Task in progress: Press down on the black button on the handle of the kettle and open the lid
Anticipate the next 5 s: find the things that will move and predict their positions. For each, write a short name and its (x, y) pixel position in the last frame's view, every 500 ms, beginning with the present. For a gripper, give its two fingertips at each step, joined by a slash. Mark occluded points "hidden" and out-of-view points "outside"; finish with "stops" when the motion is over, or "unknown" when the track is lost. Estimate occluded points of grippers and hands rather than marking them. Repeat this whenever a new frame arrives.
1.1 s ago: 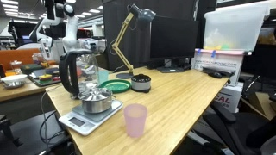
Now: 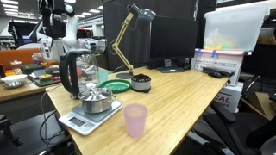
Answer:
gripper: (56, 28)/(47, 28) (58, 31)/(49, 31) (58, 31)/(49, 31) (56, 37)/(46, 37) (57, 40)/(45, 40) (55, 50)/(45, 49) (58, 54)/(55, 54) (59, 54)/(59, 54) (58, 53)/(58, 53) (57, 57)/(57, 56) (58, 58)/(58, 58)

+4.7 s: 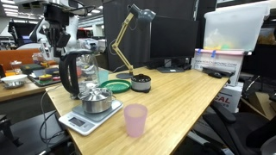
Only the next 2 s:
round black and silver kettle lid: (81, 52) (80, 46) (79, 40) (76, 38) (74, 37)
gripper: (57, 57)/(57, 57) (59, 58)/(59, 58) (56, 65)/(55, 65) (59, 58)/(59, 58) (39, 17)/(39, 17)

